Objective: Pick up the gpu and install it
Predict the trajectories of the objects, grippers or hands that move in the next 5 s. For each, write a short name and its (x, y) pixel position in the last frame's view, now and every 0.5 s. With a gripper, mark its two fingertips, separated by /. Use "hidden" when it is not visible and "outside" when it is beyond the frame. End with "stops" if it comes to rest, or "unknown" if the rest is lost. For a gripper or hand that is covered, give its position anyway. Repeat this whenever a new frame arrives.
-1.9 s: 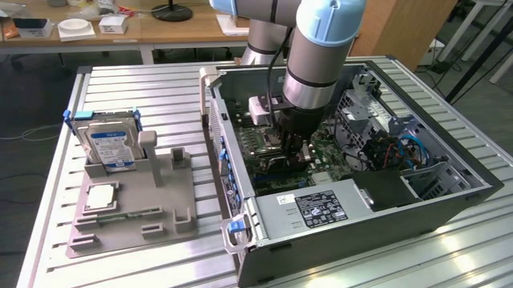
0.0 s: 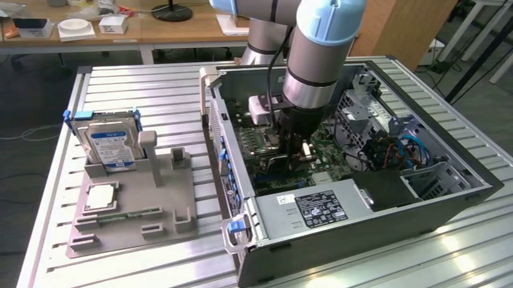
gripper: (282, 155)/(289, 171) (283, 151)/(290, 167) (284, 147)/(291, 163) (285, 143)/(292, 159) (285, 142)/(293, 158) (286, 142)/(292, 157) (287, 147)/(290, 153) stops

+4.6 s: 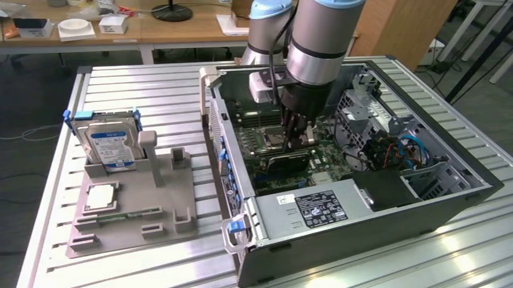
gripper: (288, 150)/(288, 151) (287, 151)/(287, 151) (285, 151)/(285, 152) (283, 152)/(283, 152) (283, 154)/(283, 154) (282, 158)/(282, 158) stops

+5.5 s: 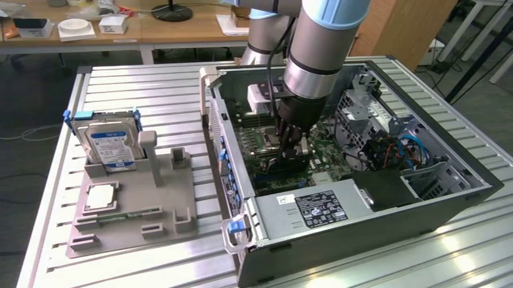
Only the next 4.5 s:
gripper: (281, 160)/(282, 161) (281, 160)/(282, 161) (282, 158)/(282, 158) (283, 154)/(283, 155) (280, 154)/(280, 154) (277, 153)/(277, 153) (273, 152)/(273, 152) (269, 151)/(269, 152) (265, 151)/(265, 152) (261, 151)/(261, 151)

